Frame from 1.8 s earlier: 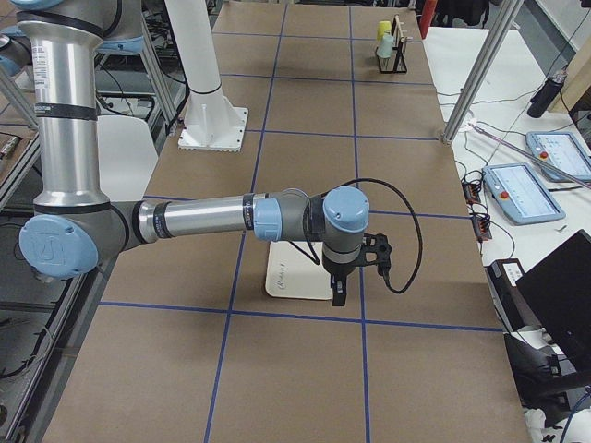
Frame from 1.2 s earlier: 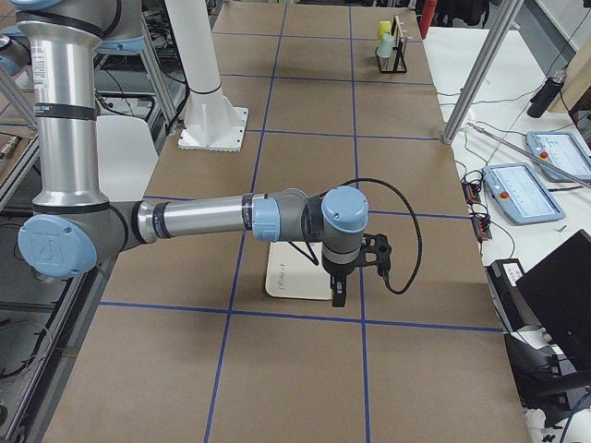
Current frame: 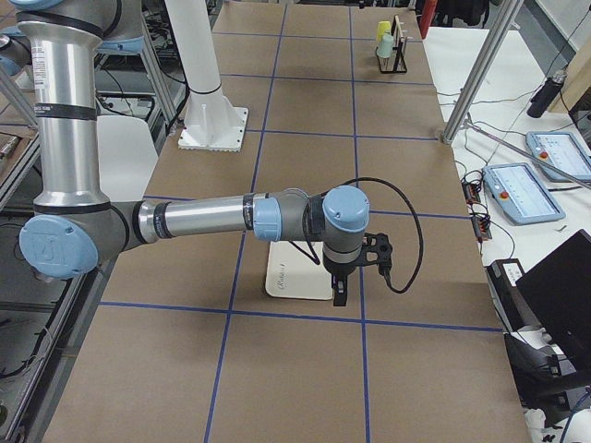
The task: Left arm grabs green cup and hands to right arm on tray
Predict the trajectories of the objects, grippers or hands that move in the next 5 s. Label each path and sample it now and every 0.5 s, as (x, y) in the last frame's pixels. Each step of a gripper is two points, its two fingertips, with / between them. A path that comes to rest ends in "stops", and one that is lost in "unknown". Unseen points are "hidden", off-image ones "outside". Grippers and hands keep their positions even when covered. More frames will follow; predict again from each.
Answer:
pale green cup: (385, 46) (385, 46) (385, 46) (385, 46) (385, 46) (385, 46) (385, 46) (386, 46) (386, 46) (385, 33) (384, 21)
robot's left gripper: (363, 4)/(360, 12) (372, 23)/(374, 31) (379, 26)/(382, 36) (384, 31)/(389, 41) (384, 35)/(388, 45) (383, 37)/(387, 47) (384, 39)/(388, 49) (386, 41)/(389, 50) (388, 40)/(391, 47) (392, 25)/(394, 31) (390, 1)/(393, 8)

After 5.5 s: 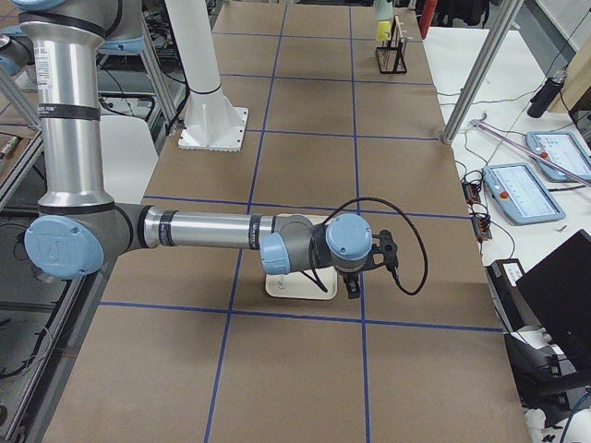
pale green cup: (383, 8) (374, 21) (365, 33) (356, 46) (345, 54) (334, 59) (326, 58) (319, 57) (318, 57) (316, 58) (313, 60)
robot's left gripper: (382, 2)/(388, 5) (368, 18)/(377, 13) (356, 40)/(365, 34) (352, 45)/(360, 38) (345, 49)/(353, 42) (327, 62)/(335, 53) (318, 63)/(326, 52) (315, 61)/(324, 50) stops
robot's right gripper: (345, 253)/(352, 286) (358, 214)/(369, 245) (372, 192)/(383, 222) (386, 174)/(396, 202) (378, 150)/(382, 177) (368, 106)/(369, 133) (349, 78)/(353, 105) (334, 65)/(339, 93) (324, 58)/(331, 84) (317, 60)/(325, 84) (319, 55)/(326, 79)

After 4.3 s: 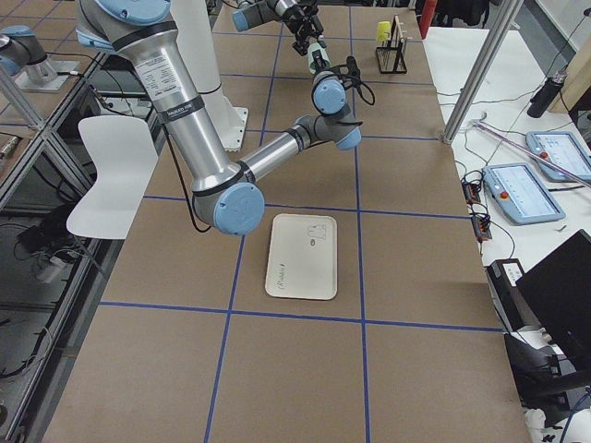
robot's right gripper: (319, 60)/(327, 84) (318, 57)/(326, 81) (319, 54)/(326, 77) (316, 54)/(322, 76) (312, 54)/(318, 75) (310, 55)/(316, 73) (309, 55)/(314, 72) (308, 55)/(313, 71) (309, 56)/(312, 69) stops

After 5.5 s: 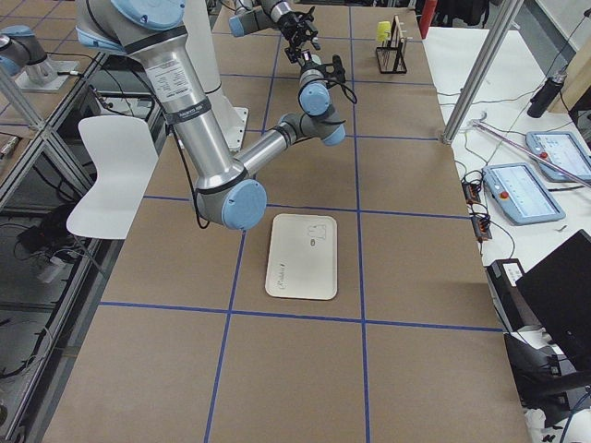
pale green cup: (311, 66) hidden hidden (387, 151) (370, 170) (347, 197) (326, 220) (314, 230) (303, 240) (303, 244) (305, 247)
robot's left gripper: (305, 70)/(317, 54) (305, 70)/(317, 53) (306, 70)/(316, 54) (316, 71)/(320, 63) (331, 49)/(333, 51) (343, 29)/(345, 36) stops
robot's right gripper: (309, 62)/(310, 63) (314, 65)/(314, 67) (354, 85)/(354, 87) (383, 123)/(383, 124) (375, 179)/(375, 180) (352, 201)/(352, 202) (320, 211)/(320, 212) (300, 229)/(300, 230) (297, 231)/(297, 232) (300, 232)/(300, 233) (303, 238)/(304, 239)

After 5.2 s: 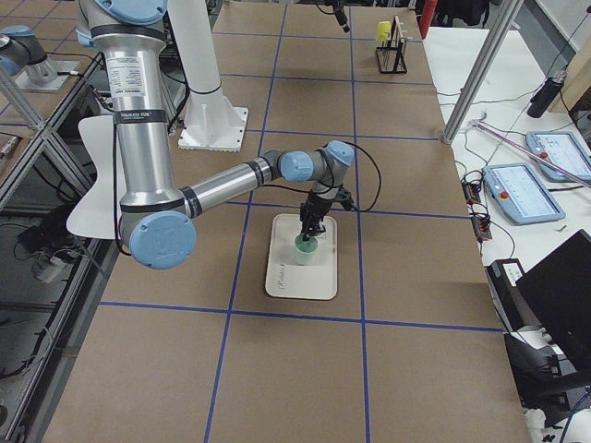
robot's left gripper: (345, 26)/(346, 35) (345, 26)/(346, 35) (345, 24)/(346, 34) (348, 7)/(345, 19) outside outside outside outside outside/(325, 1) stops
robot's right gripper: (303, 237)/(305, 241) (304, 216)/(314, 233) (319, 198)/(327, 220) (341, 208)/(346, 236) (345, 228)/(349, 258) (336, 245)/(338, 275) (328, 257)/(328, 288) (324, 267)/(322, 299) (319, 279)/(318, 312) (312, 288)/(312, 322) (313, 288)/(312, 322)

